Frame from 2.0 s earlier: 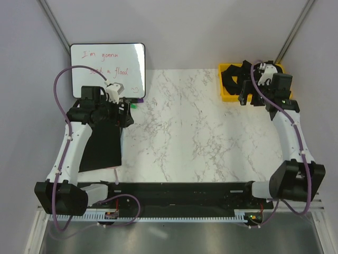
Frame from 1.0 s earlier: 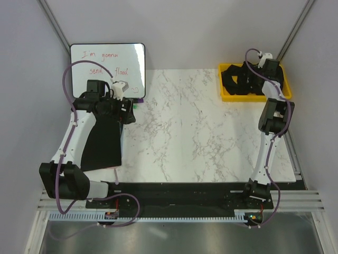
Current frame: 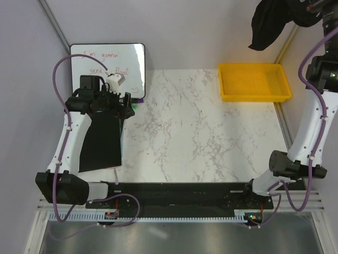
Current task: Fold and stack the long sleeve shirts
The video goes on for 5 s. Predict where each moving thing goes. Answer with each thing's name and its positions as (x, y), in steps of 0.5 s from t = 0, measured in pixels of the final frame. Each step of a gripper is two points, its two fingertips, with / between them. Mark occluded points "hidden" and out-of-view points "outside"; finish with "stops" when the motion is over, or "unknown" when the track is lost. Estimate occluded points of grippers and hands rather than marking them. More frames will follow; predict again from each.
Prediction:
black long sleeve shirt: (279, 16) (242, 45) (213, 91) (213, 125) (210, 139) stops
robot's left gripper: (119, 108)/(134, 113) (118, 110)/(133, 115) (120, 111)/(135, 116) (132, 116)/(143, 124) (160, 139)/(168, 145) (142, 127)/(152, 129) (135, 129)/(145, 129) (134, 127)/(144, 127) (147, 131)/(155, 134) (174, 143)/(179, 147) (180, 147)/(181, 149)
robot's right gripper: outside outside (234, 64)/(234, 64) (238, 97)/(251, 97) (214, 152)/(220, 136) (184, 160)/(183, 152) (181, 156)/(180, 150) (187, 160)/(185, 156) (206, 117)/(206, 117) (225, 140)/(227, 132) (226, 132)/(229, 125)

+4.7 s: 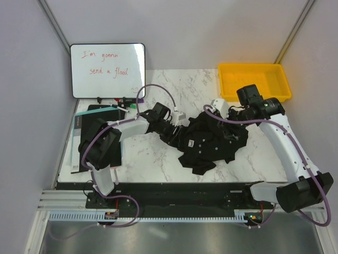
black long sleeve shirt: (210, 139) (211, 139) (207, 118) (207, 111) (203, 106) (192, 99) (179, 100) (177, 114) (177, 115) (177, 115) (173, 112)
robot's left gripper: (175, 144)/(180, 147) (177, 140)/(177, 140) (175, 85)/(175, 85) (182, 55)/(182, 55) (177, 34)/(177, 34) (151, 15)/(151, 15) (130, 37)/(130, 37) (119, 68)/(119, 68) (115, 65)/(115, 65) (114, 68)/(114, 68) (107, 67)/(107, 67)
robot's right gripper: (225, 137)/(227, 130) (226, 130)/(230, 124) (227, 122)/(232, 118) (201, 107)/(211, 91) (173, 112)/(188, 100) (196, 116)/(204, 111) (225, 110)/(229, 107) (190, 135)/(192, 130) (183, 146)/(186, 140) (185, 137)/(188, 131) (188, 120)/(188, 120)

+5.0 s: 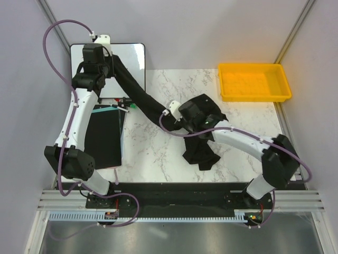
black long sleeve shirt: (173, 113) (158, 107) (194, 122) (215, 125) (214, 119) (213, 118) (213, 118) (213, 120) (213, 119) stops
robot's left gripper: (109, 68)/(109, 68) (87, 48)/(87, 48) (140, 30)/(140, 30) (203, 82)/(203, 82) (197, 35)/(197, 35) (195, 35)/(195, 35) (190, 33)/(190, 33) (190, 39)/(190, 39) (183, 32)/(183, 32) stops
robot's right gripper: (188, 122)/(188, 122) (193, 105)/(193, 105) (252, 112)/(252, 112) (253, 133)/(264, 134) (224, 140)/(233, 125) (228, 119)/(237, 106) (226, 125)/(233, 112) (229, 111)/(230, 110) (231, 123)/(236, 111) (231, 126)/(235, 112) (227, 115)/(227, 115)

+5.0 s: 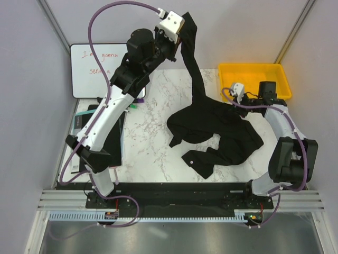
black long sleeve shirt: (213, 117) (227, 130) (228, 130) (228, 130) (222, 123) (212, 101) (205, 110) (198, 141) (190, 152) (194, 150) (194, 150)
robot's left gripper: (182, 38)/(182, 38) (213, 142)/(216, 157) (162, 138)/(170, 147) (174, 138)/(178, 144) (166, 124)/(166, 124) (130, 74)/(130, 74) (91, 83)/(91, 83) (67, 79)/(67, 79) (142, 93)/(142, 93) (155, 97)/(155, 97) (153, 106)/(159, 116)
robot's right gripper: (230, 109)/(230, 109) (245, 92)/(245, 92) (247, 91)/(247, 91) (247, 91)/(247, 91) (247, 89)/(247, 89) (271, 53)/(271, 53) (301, 65)/(301, 65) (315, 75)/(315, 75) (251, 100)/(251, 100) (235, 111)/(239, 109) (247, 110)/(262, 100)

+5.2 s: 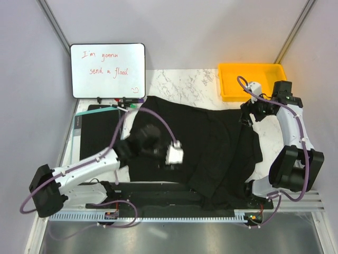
black long sleeve shirt: (194, 150) (194, 150) (194, 150) (195, 145) (196, 143) (195, 145) (195, 145) (195, 145) (198, 142) (198, 143) (199, 145)
robot's left gripper: (179, 154)/(178, 165) (195, 177)/(189, 190) (199, 179)/(199, 179) (213, 56)/(213, 56) (193, 86)/(193, 86) (181, 98)/(185, 114) (196, 197)/(188, 208) (187, 159)/(185, 170) (164, 164)/(162, 172) (162, 168)/(159, 177) (159, 133)/(161, 141)
robot's right gripper: (240, 121)/(250, 113) (237, 128)/(246, 120) (236, 128)/(245, 121) (246, 111)/(259, 106) (242, 113)/(253, 108) (233, 136)/(238, 130) (229, 152)/(232, 146) (233, 148)/(235, 145) (235, 140)/(238, 136) (242, 123)/(247, 116) (238, 142)/(241, 137)

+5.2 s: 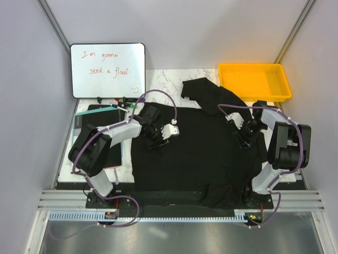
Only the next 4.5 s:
robot's left gripper: (157, 143)/(159, 150) (163, 127)/(166, 138) (153, 104)/(161, 113) (151, 104)/(160, 113) (151, 104)/(159, 113) (149, 104)/(158, 112) (149, 103)/(158, 112) (149, 104)/(158, 112) (148, 101)/(157, 109) (150, 101)/(155, 108)
robot's right gripper: (241, 149)/(244, 144) (238, 116)/(244, 109) (229, 95)/(236, 93) (224, 89)/(231, 87) (221, 91)/(227, 90) (220, 91)/(226, 90) (220, 93)/(224, 92) (222, 92)/(224, 92) (224, 88)/(224, 88) (225, 84)/(225, 84)

